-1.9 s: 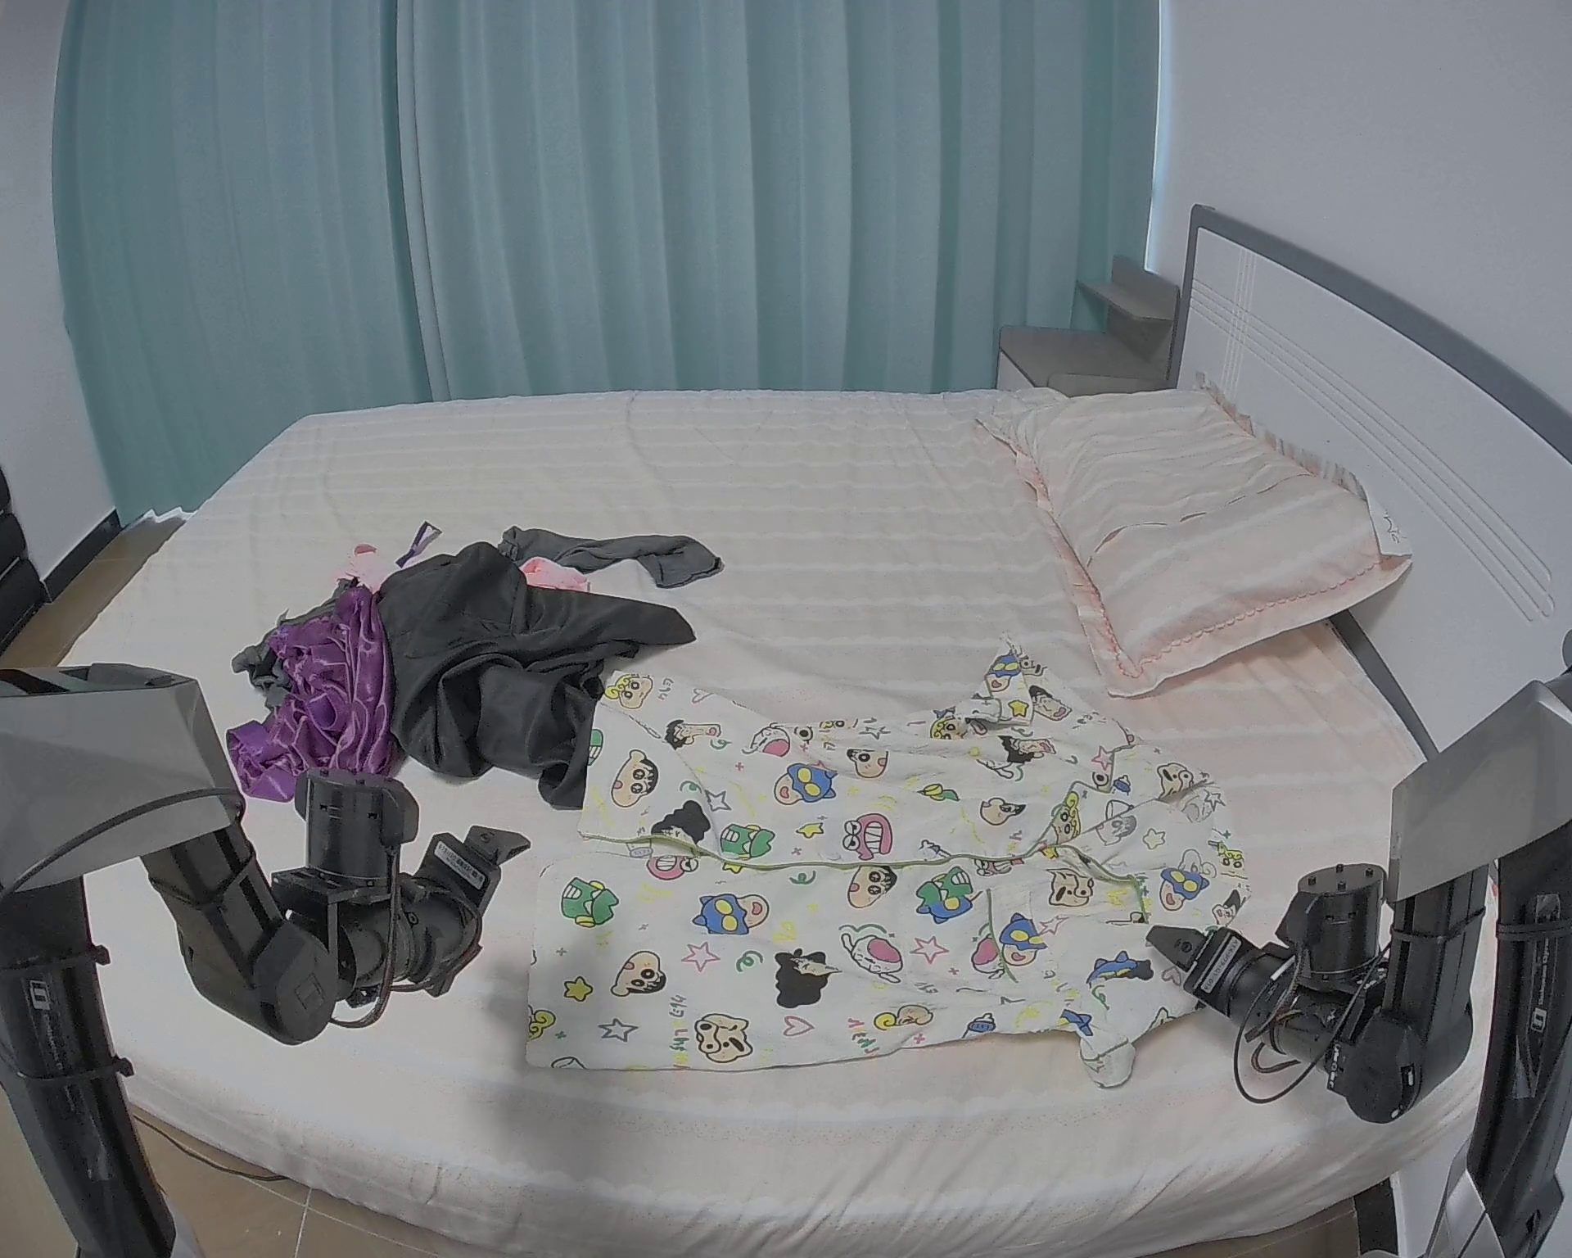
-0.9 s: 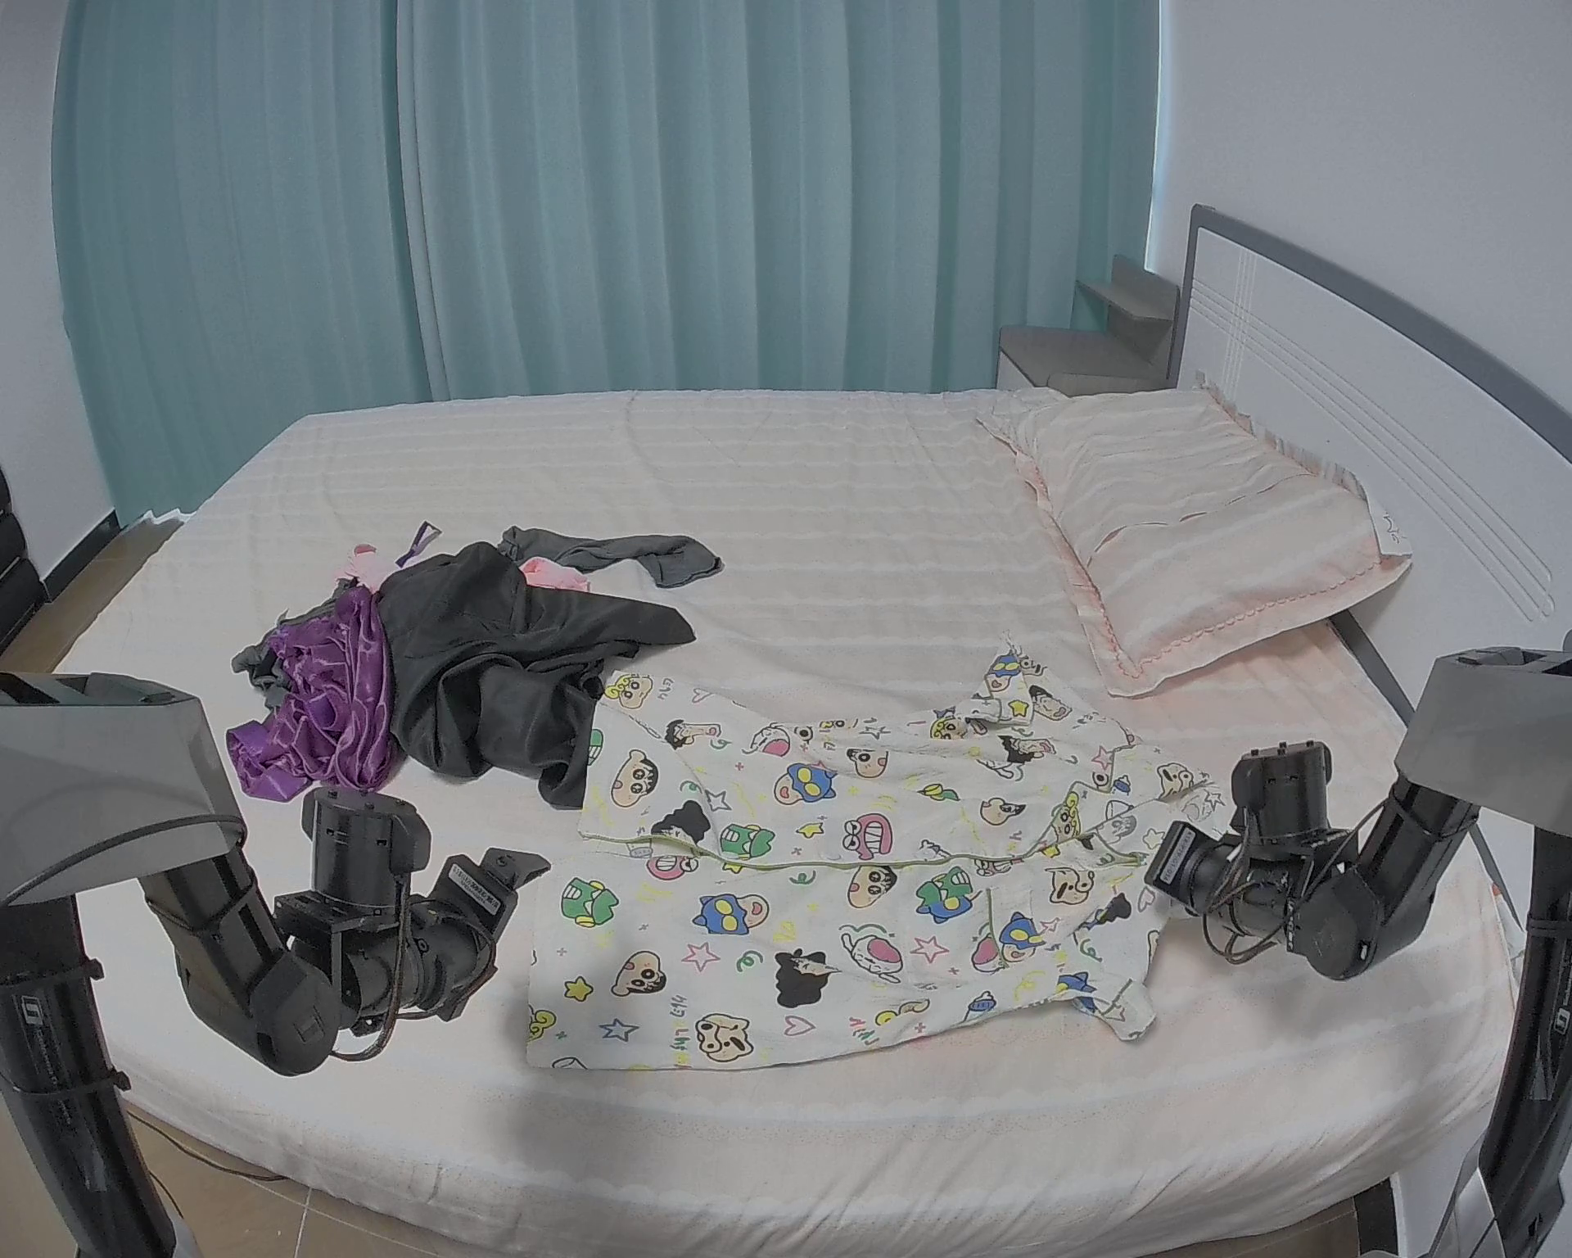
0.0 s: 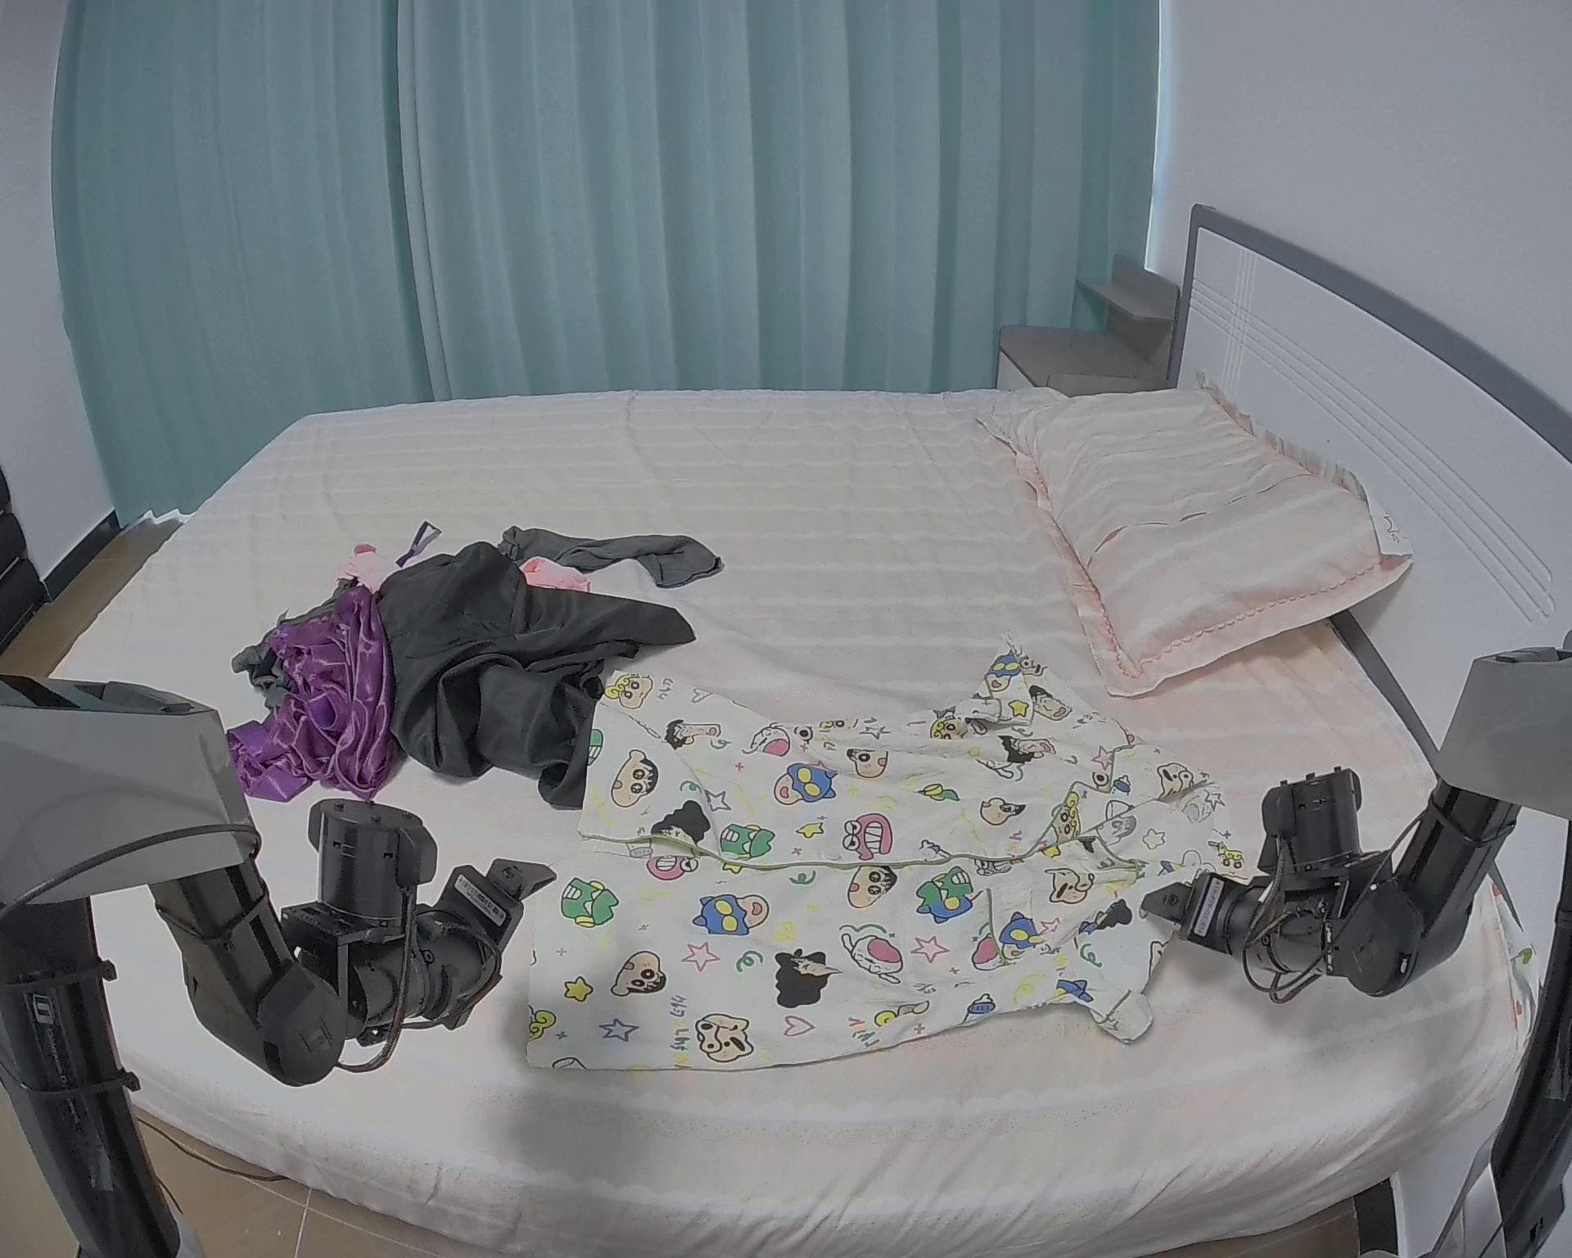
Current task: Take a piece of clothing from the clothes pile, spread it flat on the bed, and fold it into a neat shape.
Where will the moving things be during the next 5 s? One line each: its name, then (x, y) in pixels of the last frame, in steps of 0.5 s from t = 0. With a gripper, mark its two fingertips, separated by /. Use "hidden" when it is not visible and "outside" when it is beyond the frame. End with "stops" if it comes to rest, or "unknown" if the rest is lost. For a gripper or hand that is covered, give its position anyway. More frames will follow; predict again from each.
robot's right gripper: (1149, 903)/(1234, 936) (1074, 960)/(1166, 988) (1075, 963)/(1080, 964) (1003, 891)/(1048, 898) (1004, 804)/(1095, 843) (1051, 771)/(1132, 826) (1125, 936)/(1207, 984) (1091, 983)/(1173, 1019) (1079, 1024)/(1166, 1051) (1077, 994)/(1168, 1018) (1070, 881)/(1160, 914)

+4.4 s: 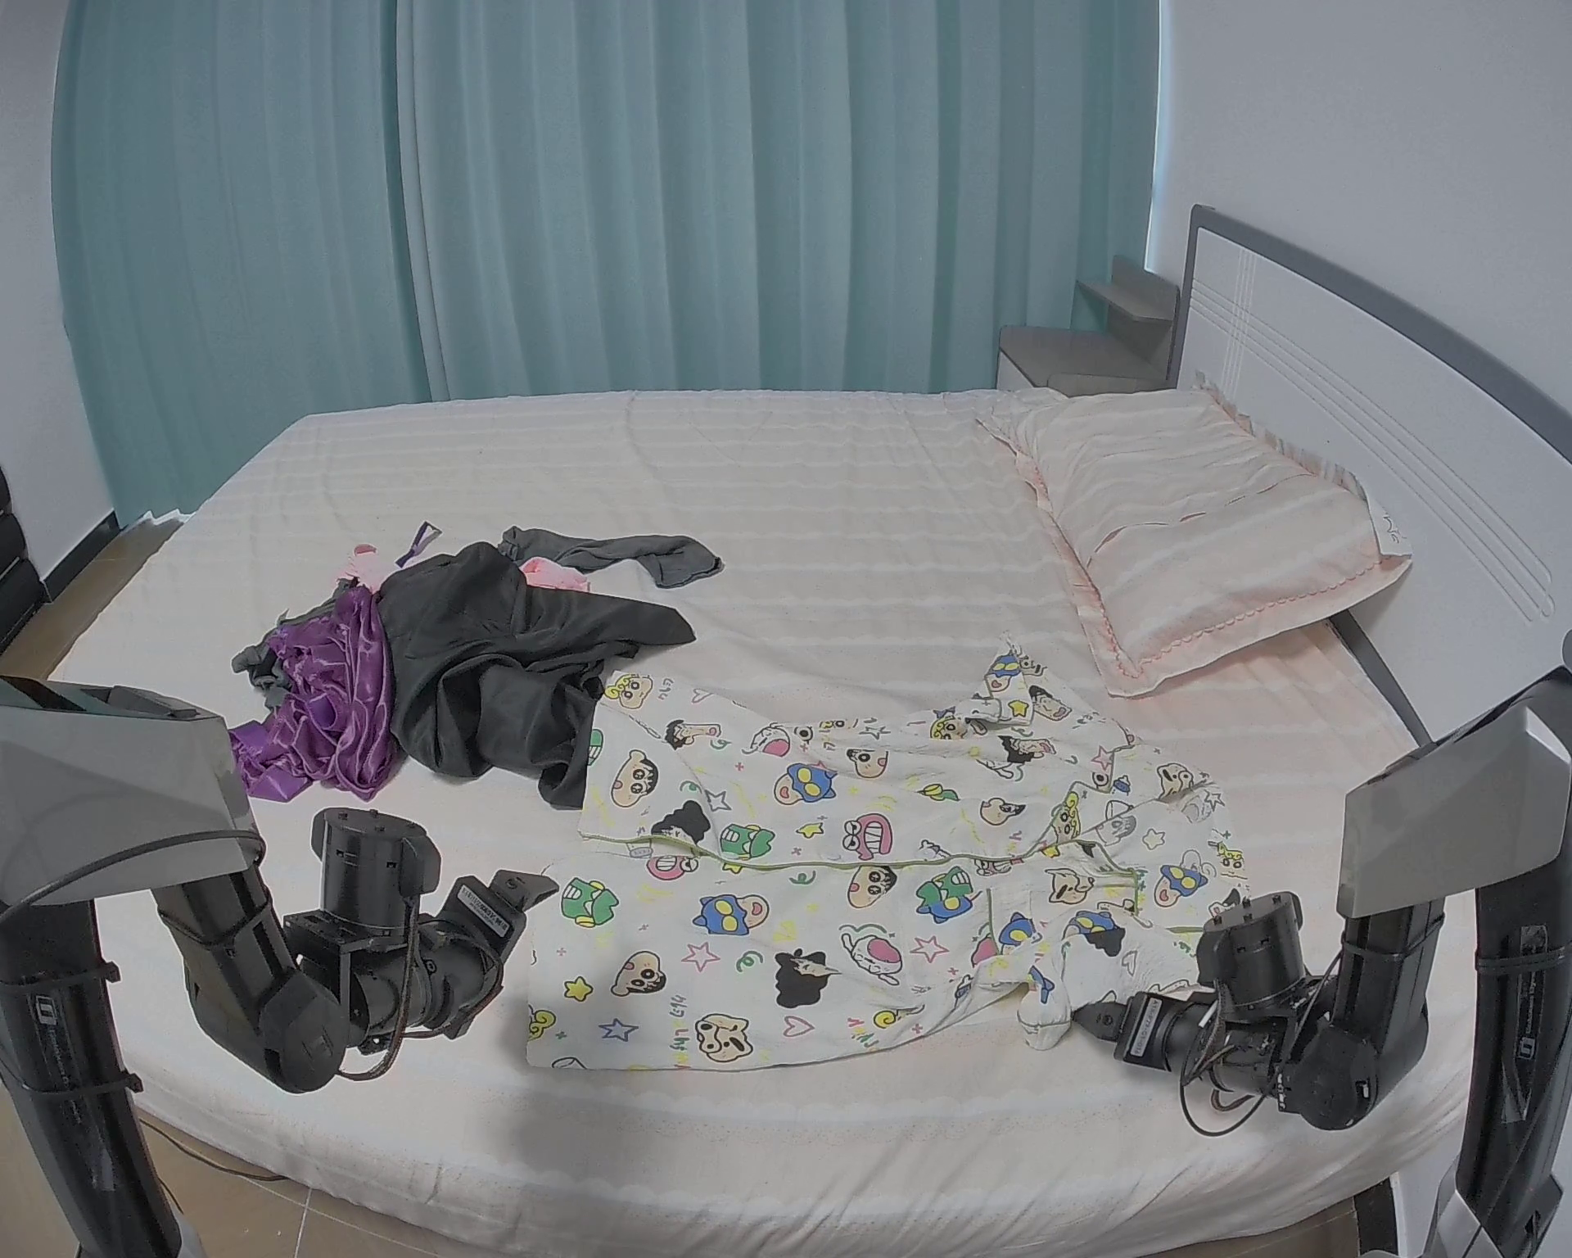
robot's right gripper: (1082, 1013)/(1173, 1036) (1066, 905)/(1156, 938) (1071, 811)/(1157, 846) (1085, 782)/(1164, 822) (1123, 753)/(1194, 808) (1161, 776)/(1230, 833) (1053, 928)/(1137, 950) (1006, 925)/(1091, 944) (1038, 914)/(1119, 938) (1070, 903)/(1149, 936) (1040, 893)/(1123, 925)

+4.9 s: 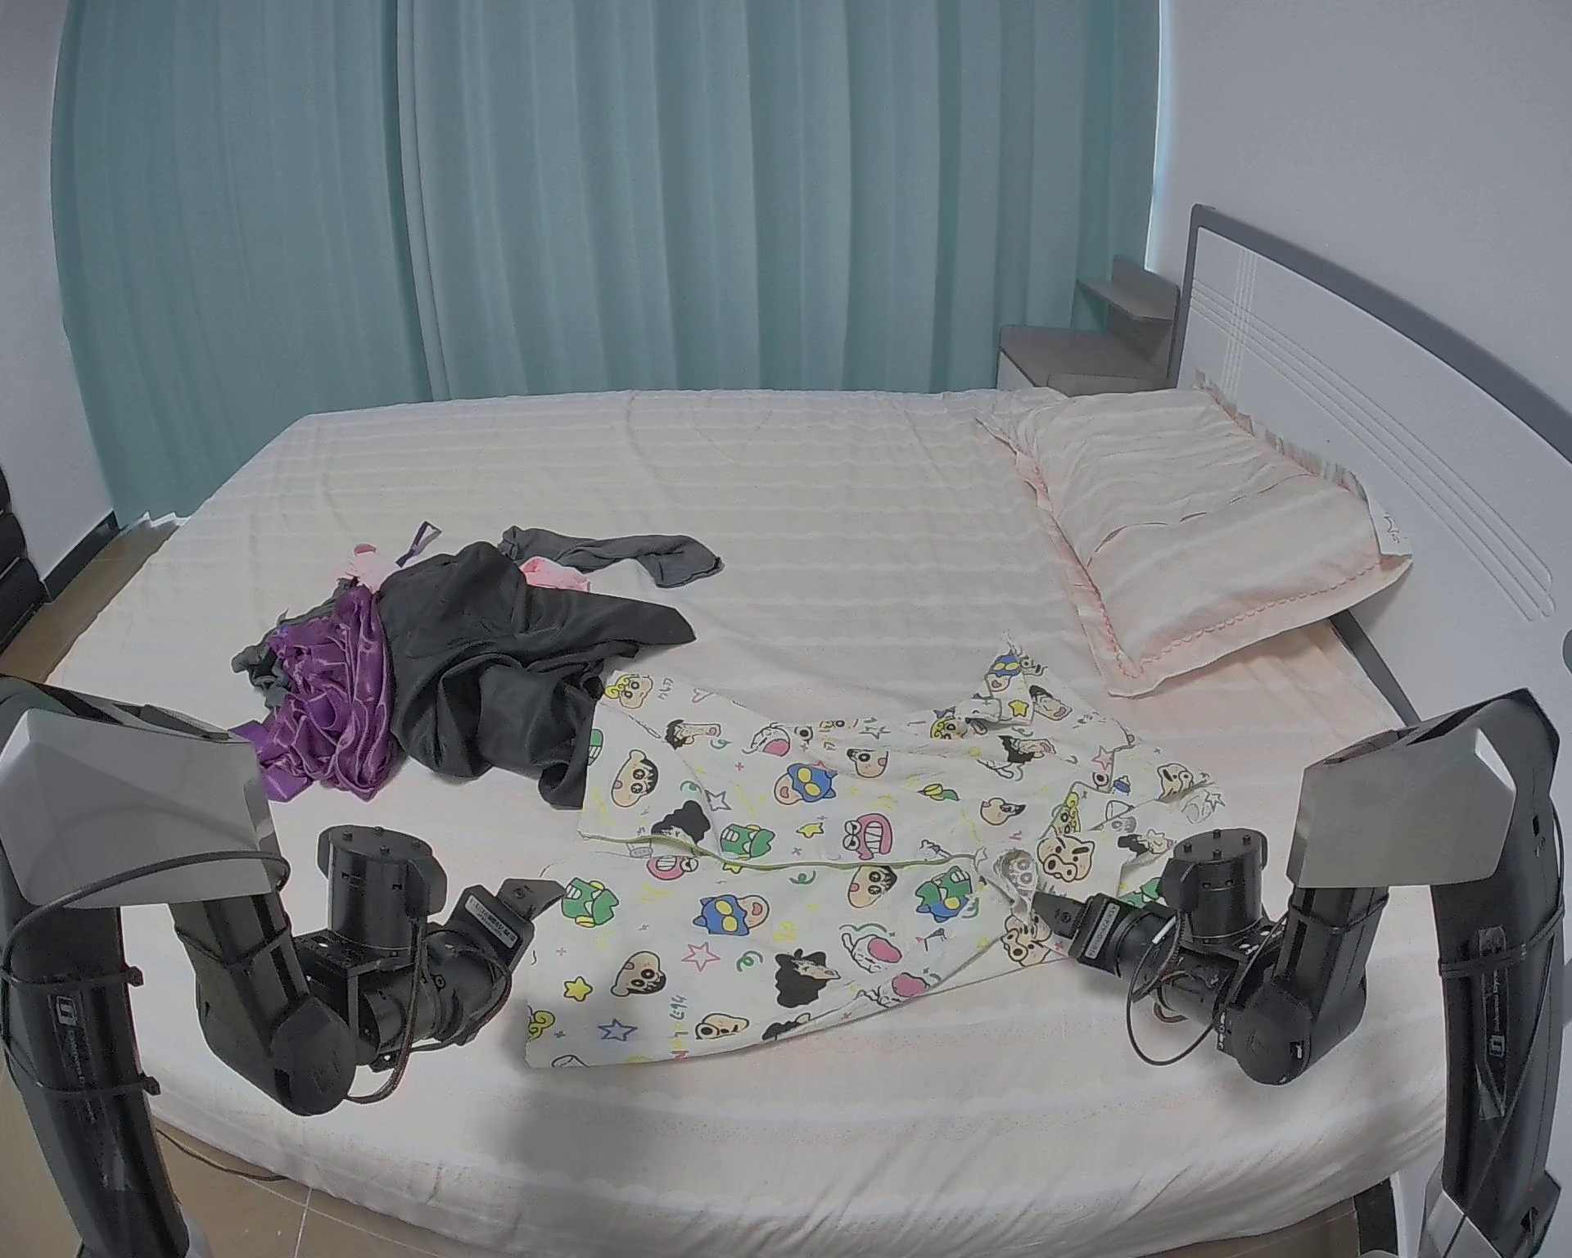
white cartoon-print pajama shirt: (852, 857) (852, 857) (855, 858) (870, 866) (888, 878) (892, 880) stops
robot's left gripper: (505, 982)/(559, 893) (505, 982)/(559, 893) (505, 982)/(559, 893) (505, 982)/(559, 893) (505, 982)/(559, 893) (502, 987)/(558, 900) (487, 1022)/(562, 953) (491, 1029)/(566, 960) stops
robot's right gripper: (1043, 897)/(1125, 928) (1041, 880)/(1118, 910) (1092, 902)/(1096, 904) (1154, 947)/(1157, 949) (1226, 1020)/(1230, 1021) (1244, 1054)/(1247, 1054) (1254, 1065)/(1257, 1065) (1197, 1070)/(1279, 1069) (1157, 1105)/(1237, 1099) (1190, 1081)/(1193, 1081) (1224, 1097)/(1228, 1098)

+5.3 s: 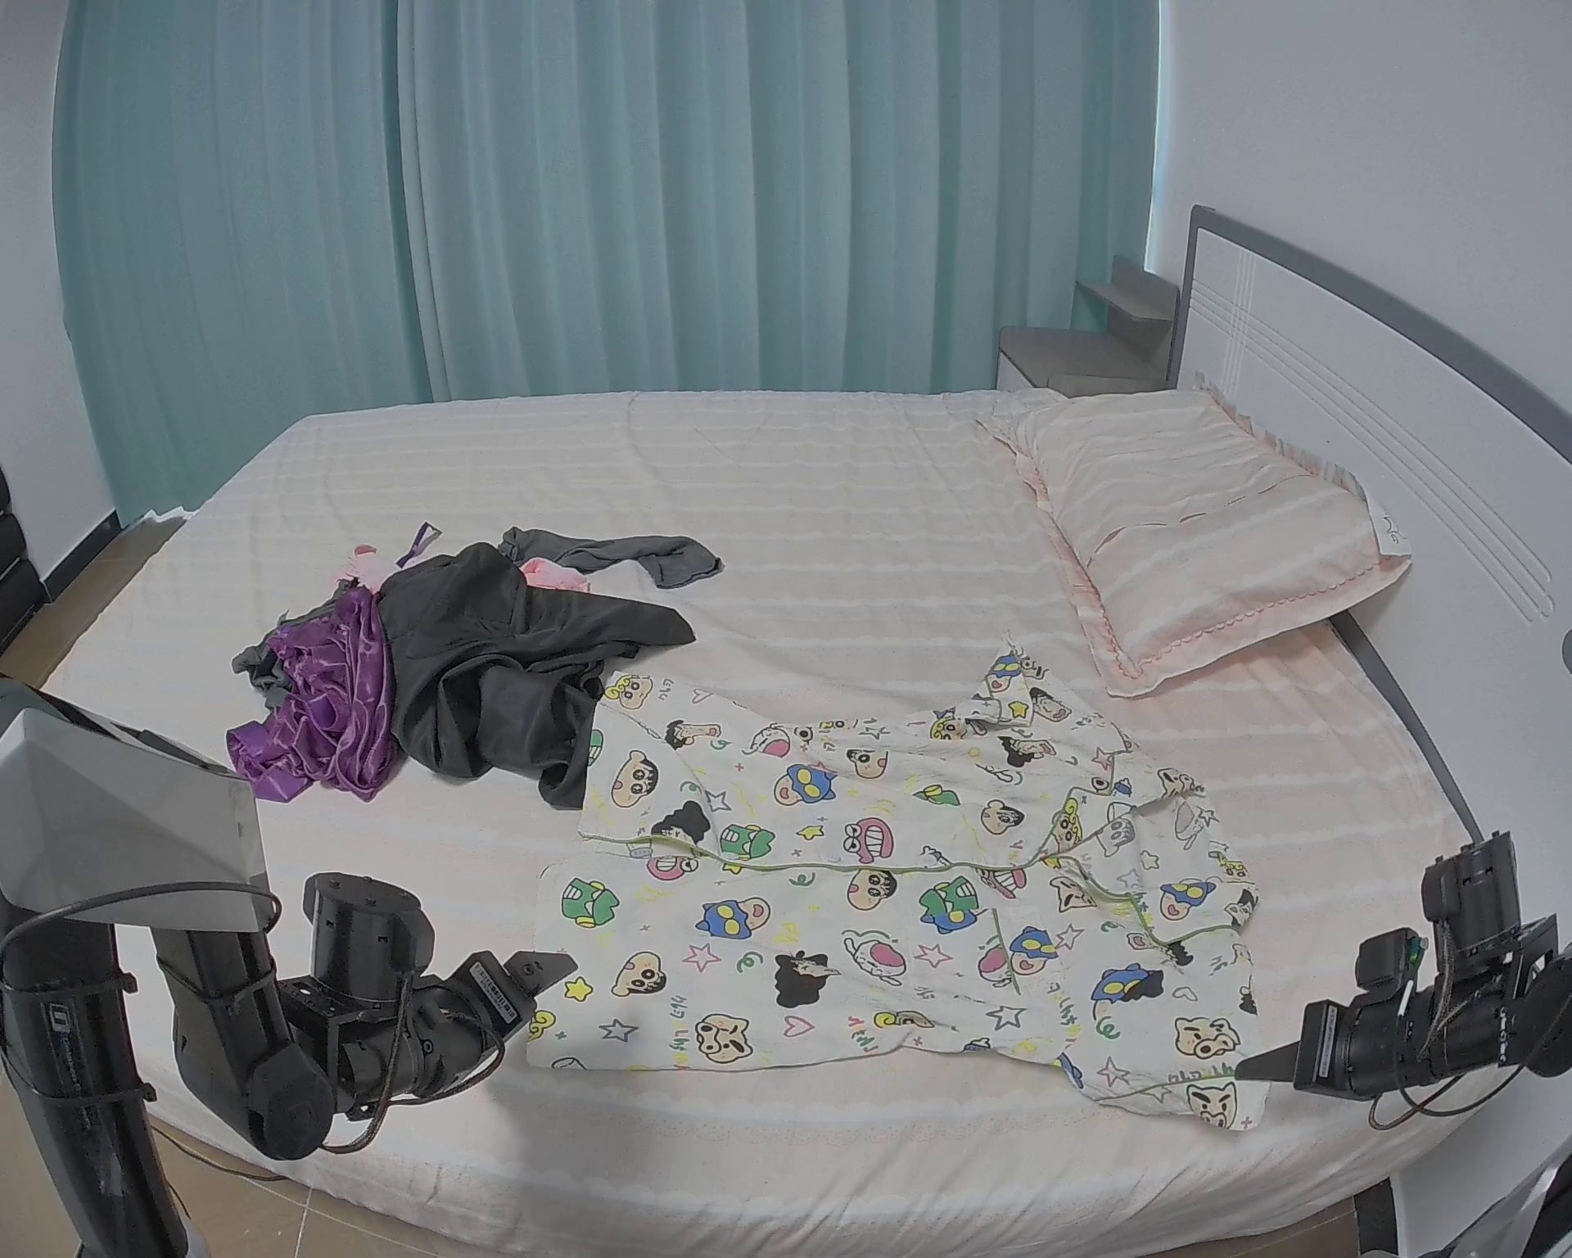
robot's right gripper: (1239, 1073)/(1242, 1074) (1259, 1050)/(1262, 1051) (1227, 1060)/(1316, 1073) (1212, 1040)/(1301, 1041) (1187, 1001)/(1268, 1019) (1166, 877)/(1240, 917) (1181, 799)/(1251, 841) (1184, 817)/(1253, 855) (1208, 848)/(1214, 852) (1248, 839)/(1251, 841) (1226, 819)/(1284, 864)

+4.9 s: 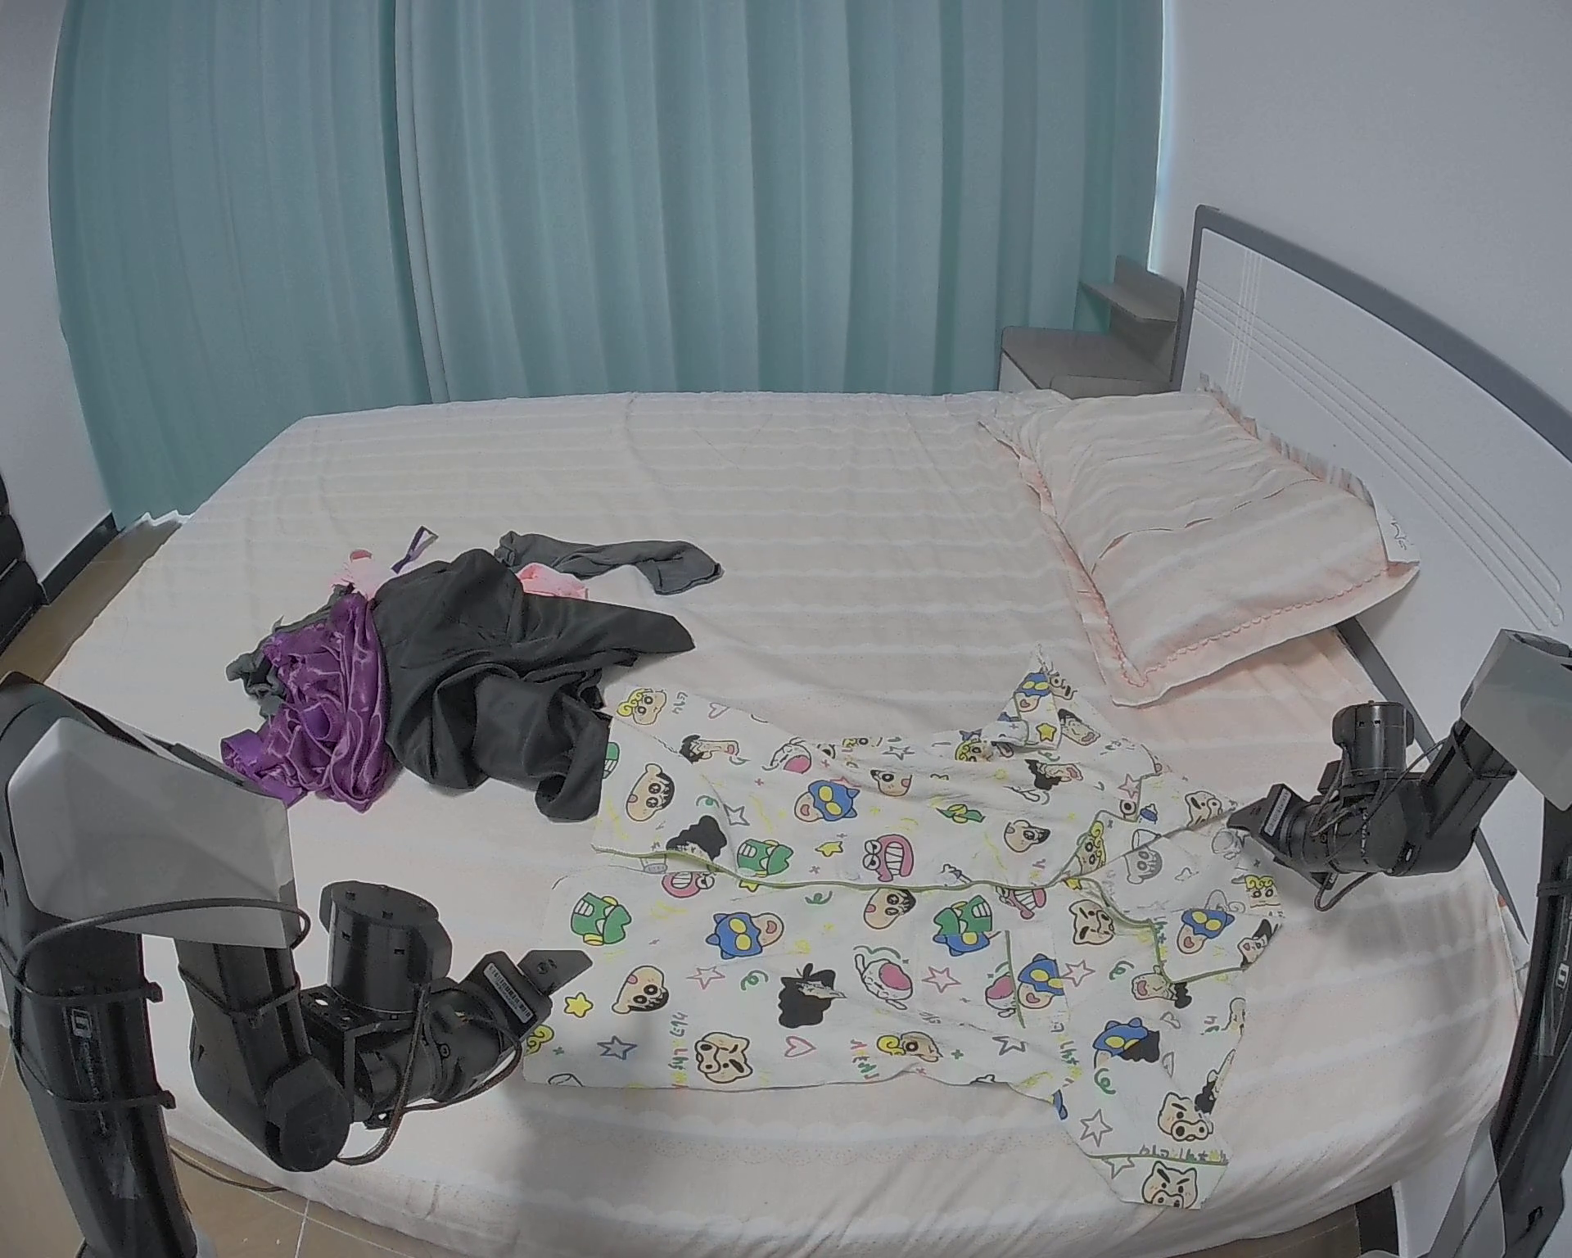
white cartoon-print pajama shirt: (919, 912) (919, 912) (924, 912) (934, 916) (936, 916) (936, 916) (939, 938) (941, 956) stops
robot's right gripper: (1234, 823)/(1278, 857) (1246, 852)/(1255, 860) (1283, 849)/(1286, 852) (1313, 848)/(1316, 851) (1279, 761)/(1335, 824) (1170, 697)/(1228, 771) (1064, 688)/(1122, 764) (1018, 730)/(1080, 800) (982, 663)/(1040, 734) (1009, 657)/(1072, 717) (1084, 689)/(1156, 729)

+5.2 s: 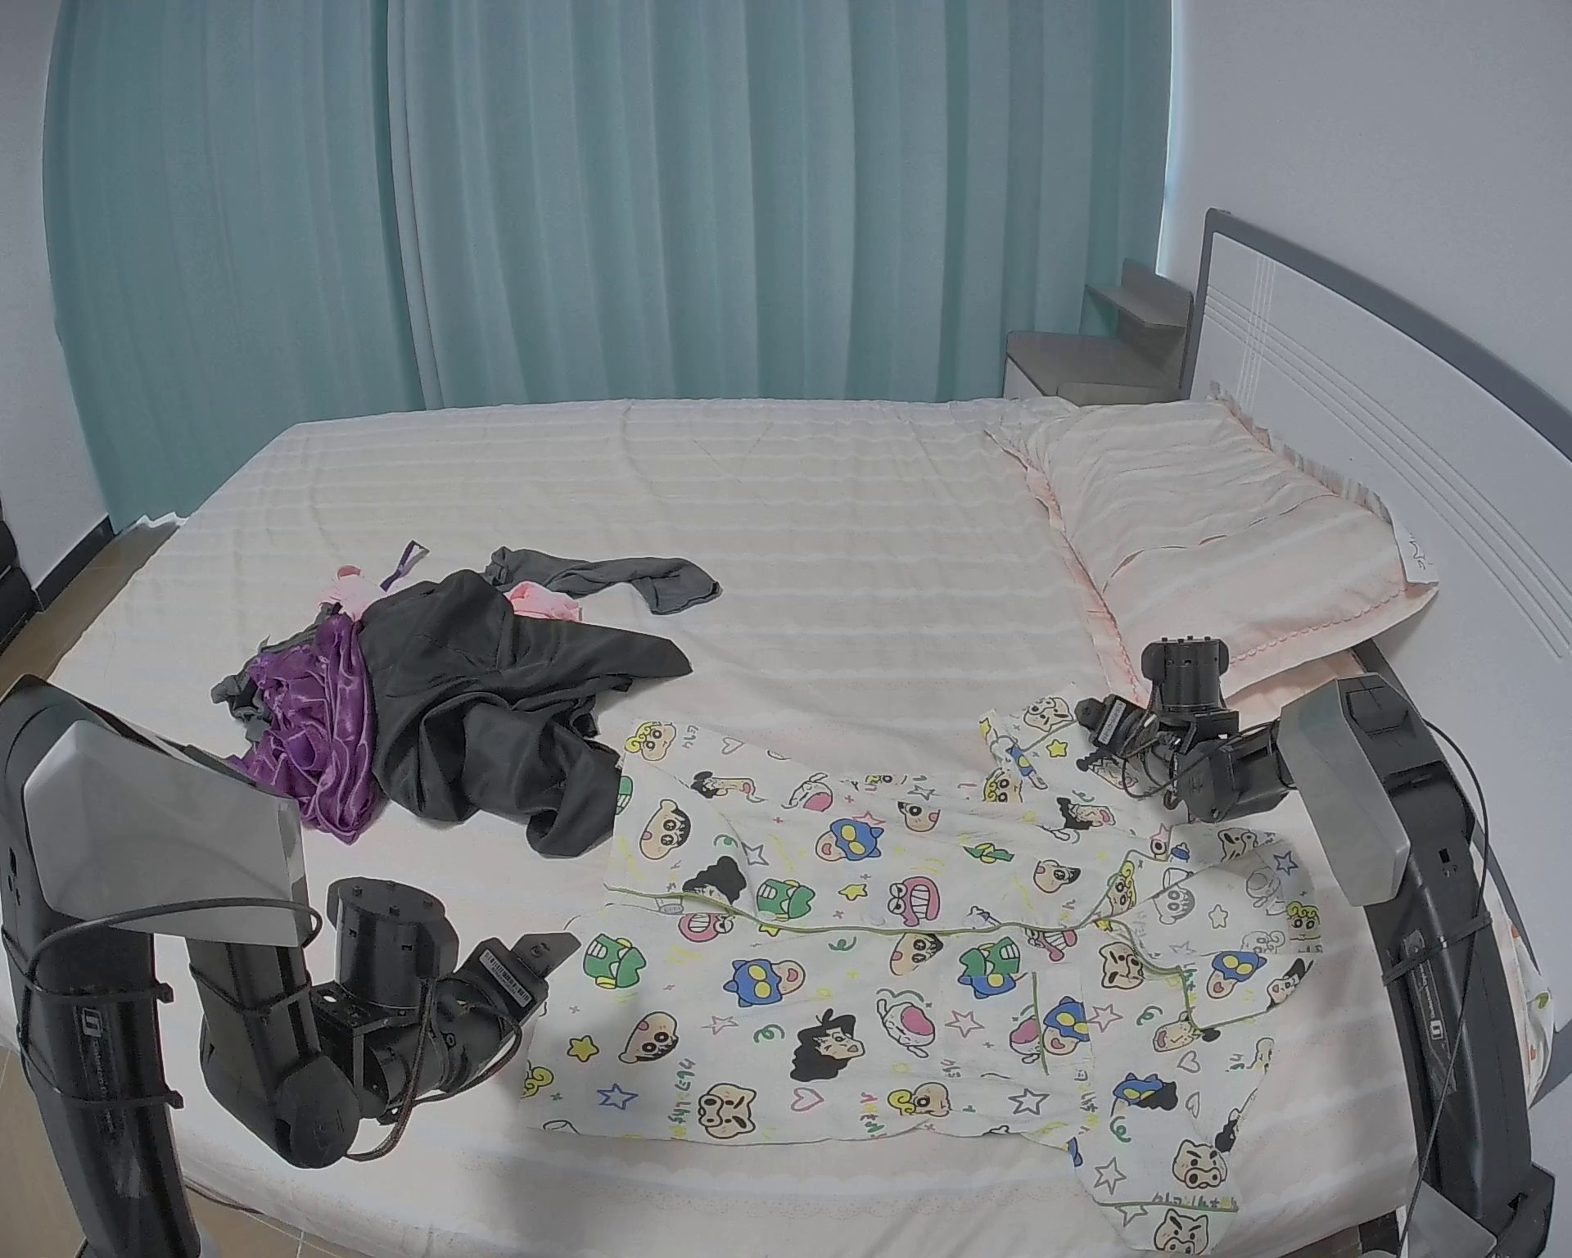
robot's right gripper: (1085, 710)/(1158, 747) (1113, 743)/(1117, 745) (1149, 709)/(1152, 711) (1097, 709)/(1152, 741) (1059, 733)/(1124, 761) (1113, 738)/(1116, 740) (1147, 715)/(1151, 717) (1172, 704)/(1175, 706) (1182, 699)/(1187, 704) (1161, 703)/(1224, 751) (1191, 740)/(1260, 787)

